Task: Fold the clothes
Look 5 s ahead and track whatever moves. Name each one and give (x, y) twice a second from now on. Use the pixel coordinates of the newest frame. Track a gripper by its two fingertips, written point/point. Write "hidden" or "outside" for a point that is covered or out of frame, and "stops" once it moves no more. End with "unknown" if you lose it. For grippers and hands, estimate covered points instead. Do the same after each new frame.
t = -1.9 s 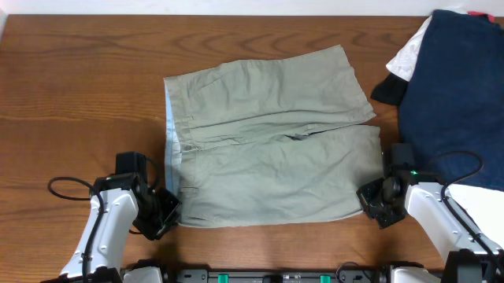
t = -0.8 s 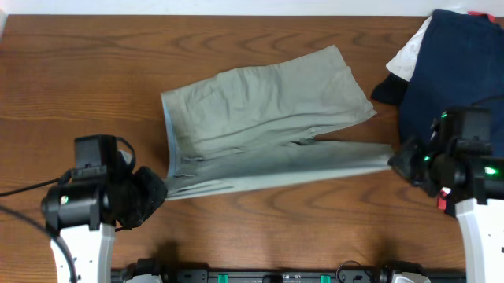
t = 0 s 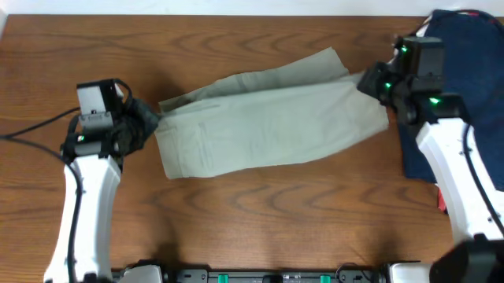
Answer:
khaki shorts: (270, 122) (264, 116) (261, 115) (260, 115) (260, 115) (255, 118) (226, 123) (224, 129) (226, 130) (243, 128) (250, 131)
left gripper: (161, 116)/(158, 120) (165, 105)/(162, 109) (171, 102)/(152, 120) (176, 124)/(144, 152) (188, 132)/(162, 153) (178, 140)/(174, 145) (163, 125)/(159, 130) (160, 119)/(156, 124) (164, 117)/(160, 122) (211, 106)/(208, 112) (257, 103)/(249, 109)
right gripper: (358, 84)/(361, 89) (339, 71)/(342, 75) (318, 74)/(344, 88) (319, 114)/(349, 123) (321, 125)/(349, 133) (305, 96)/(313, 113) (246, 113)/(254, 149) (236, 116)/(245, 156) (293, 119)/(299, 131) (303, 132)/(308, 136) (296, 139)/(301, 144)

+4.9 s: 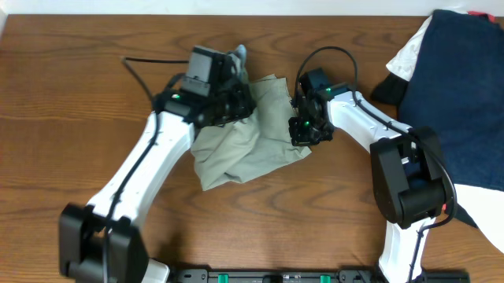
khaki shorts: (248, 130) (259, 135) (259, 135) (260, 138) (273, 140) (287, 138) (282, 137) (265, 132) (191, 103) (143, 90) (137, 92)
left gripper: (254, 104)/(250, 108) (269, 99)/(244, 113) (243, 103)/(222, 116) (221, 118)/(207, 129) (224, 125)/(208, 135) (239, 111)/(216, 118) (246, 119)/(229, 119) (218, 121)/(211, 124) (152, 105)/(148, 110) (116, 96)/(100, 109) (139, 97)/(113, 117)
right gripper: (293, 139)/(298, 144) (308, 139)/(314, 146) (293, 142)/(303, 146) (288, 145)/(299, 148) (311, 138)/(325, 141) (324, 131)/(351, 130) (322, 129)/(363, 127) (329, 118)/(370, 117) (332, 114)/(374, 113) stops

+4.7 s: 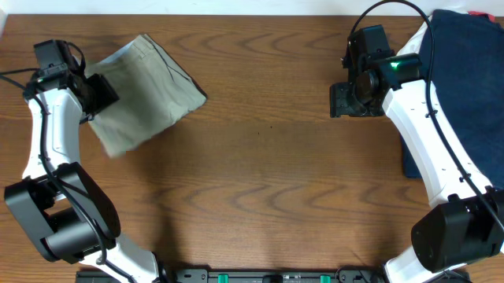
khaki shorts: (141, 93) (135, 92) (128, 91) (115, 92) (97, 94) (86, 95) stops
left gripper: (117, 97)/(93, 116) (154, 97)/(127, 117) (191, 97)/(161, 118) (201, 97)/(167, 115) (191, 96)/(154, 109) (194, 121)/(151, 131) (200, 166)/(154, 172) (191, 174)/(144, 176) (185, 172)/(140, 174) stops
right gripper: (333, 116)/(375, 115) (333, 117)/(375, 116) (334, 118)/(376, 117) (332, 116)/(374, 115) (329, 111)/(372, 111) (348, 119)/(391, 124) (381, 146)/(423, 159) (382, 177)/(423, 192) (377, 214)/(417, 227) (373, 203)/(416, 211) (369, 167)/(415, 169)

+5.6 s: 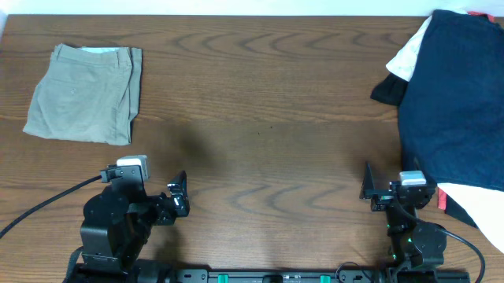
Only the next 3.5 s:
left gripper: (184, 171)/(139, 173) (184, 171)/(139, 173) (183, 176)/(138, 177) (185, 167)/(139, 168) (190, 163)/(144, 160) (196, 163)/(151, 155) (191, 162)/(146, 155) (187, 160)/(141, 156)

